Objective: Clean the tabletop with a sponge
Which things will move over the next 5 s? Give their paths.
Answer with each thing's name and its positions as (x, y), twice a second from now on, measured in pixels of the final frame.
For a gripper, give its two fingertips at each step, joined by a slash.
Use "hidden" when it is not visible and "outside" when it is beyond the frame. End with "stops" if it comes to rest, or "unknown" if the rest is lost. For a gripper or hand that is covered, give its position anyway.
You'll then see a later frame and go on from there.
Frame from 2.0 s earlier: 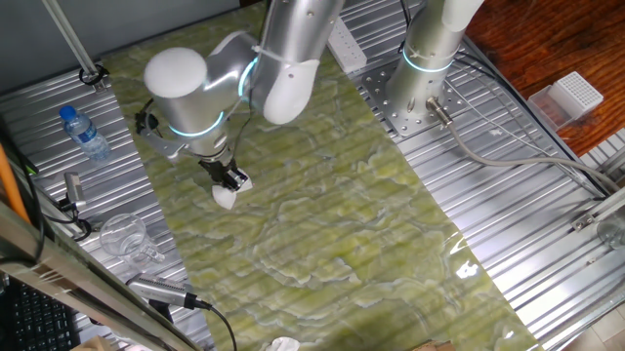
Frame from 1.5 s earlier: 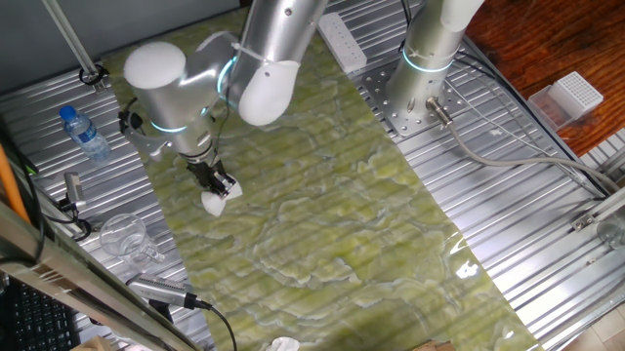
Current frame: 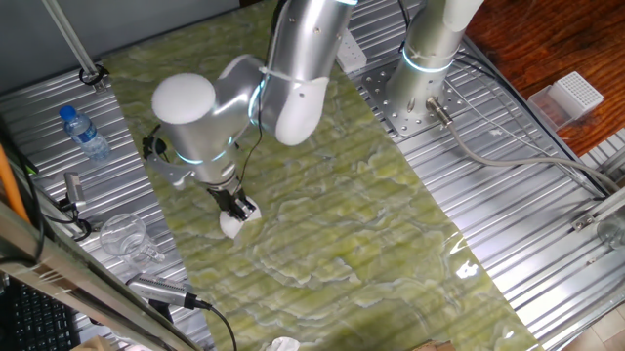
white sponge: (239, 217) (246, 231) (258, 241) (275, 241) (288, 233) (290, 224) (290, 215) (286, 209) (276, 207) (262, 203) (261, 203)
gripper: (241, 220)/(239, 218) (249, 235)/(247, 233) (261, 242)/(259, 240) (280, 242)/(279, 241) (291, 234)/(289, 233) (291, 225)/(290, 223) (290, 211)/(288, 210) (288, 206)/(286, 205) (272, 204)/(270, 202) (261, 202)/(259, 200) (261, 201)/(259, 200)

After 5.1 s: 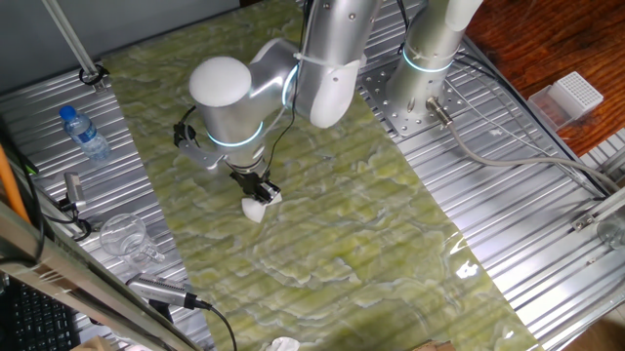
white sponge: (261, 203) (261, 204) (260, 205) (261, 214) (262, 222) (264, 229) (264, 234) (264, 239) (269, 244) (278, 244) (294, 243)
gripper: (261, 201)/(259, 200) (261, 202)/(259, 201) (261, 203)/(259, 202) (262, 213)/(260, 212) (263, 221)/(261, 220) (265, 227)/(263, 226) (265, 231)/(263, 230) (266, 238)/(264, 236) (271, 244)/(269, 242) (281, 244)/(279, 242) (298, 242)/(296, 240)

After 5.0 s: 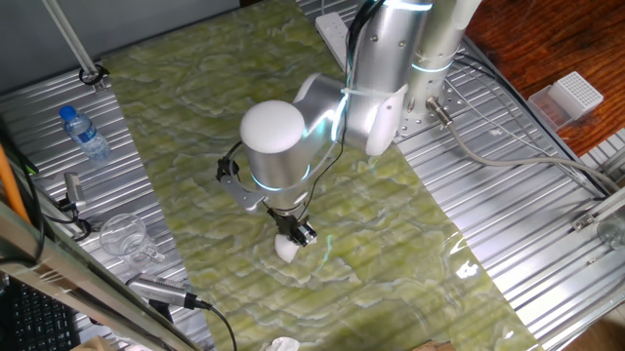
white sponge: (294, 243) (304, 241) (307, 239) (304, 239) (298, 242) (293, 246) (290, 250) (290, 255) (289, 258) (286, 261) (283, 264)
gripper: (298, 242)/(296, 240) (309, 241)/(307, 239) (308, 239)/(307, 237) (305, 238)/(303, 236) (301, 240)/(299, 238) (295, 243)/(293, 242) (291, 246)/(289, 244) (292, 252)/(290, 251) (291, 256)/(289, 254) (289, 258)/(287, 256) (285, 261)/(283, 259)

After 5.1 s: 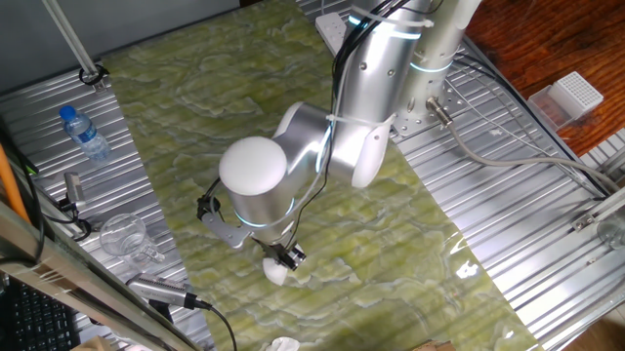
white sponge: (282, 264) (274, 266) (263, 265) (256, 263) (260, 266) (276, 267) (293, 273) (306, 279) (302, 278) (291, 271) (280, 263)
gripper: (284, 261)/(282, 260) (276, 264)/(274, 262) (264, 263)/(262, 262) (257, 260)/(255, 259) (261, 265)/(259, 263) (278, 267)/(276, 265) (297, 271)/(295, 269) (308, 276)/(306, 274) (303, 274)/(301, 272) (292, 270)/(290, 268) (281, 264)/(279, 263)

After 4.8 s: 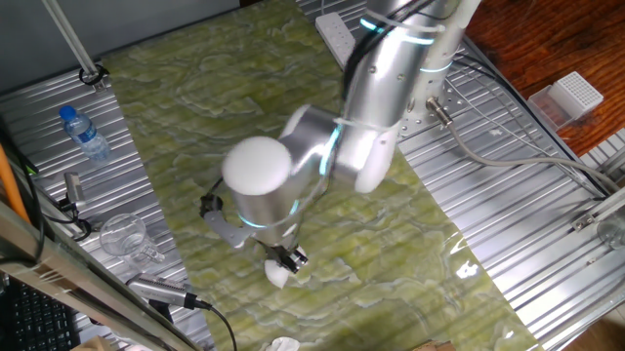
white sponge: (284, 266) (273, 259) (262, 252) (260, 253) (270, 260) (285, 269) (297, 277) (298, 279) (294, 274) (286, 264) (278, 257)
gripper: (286, 265)/(284, 263) (274, 256)/(272, 255) (264, 248)/(262, 247) (262, 249)/(259, 248) (272, 257)/(270, 255) (287, 266)/(285, 264) (300, 275)/(298, 273) (301, 277)/(299, 275) (295, 270)/(293, 268) (285, 259)/(283, 257) (274, 245)/(272, 243)

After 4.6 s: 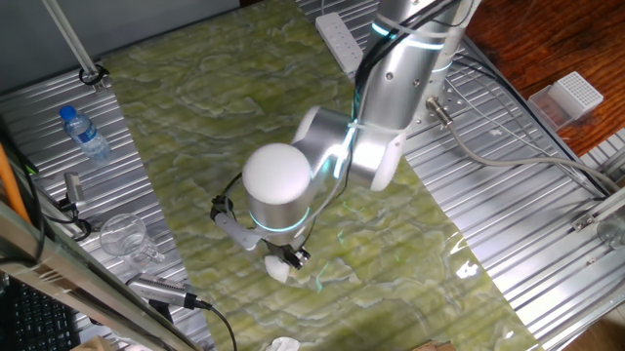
white sponge: (284, 262) (276, 255) (269, 248) (268, 248) (272, 259) (277, 269) (282, 270) (286, 267) (292, 263) (298, 259) (307, 254)
gripper: (283, 257)/(281, 255) (272, 244)/(270, 243) (268, 241)/(265, 240) (270, 243)/(268, 241) (274, 256)/(272, 254) (278, 268)/(277, 266) (283, 269)/(281, 267) (288, 265)/(286, 263) (294, 259)/(292, 257) (300, 255)/(298, 253) (308, 251)/(305, 249)

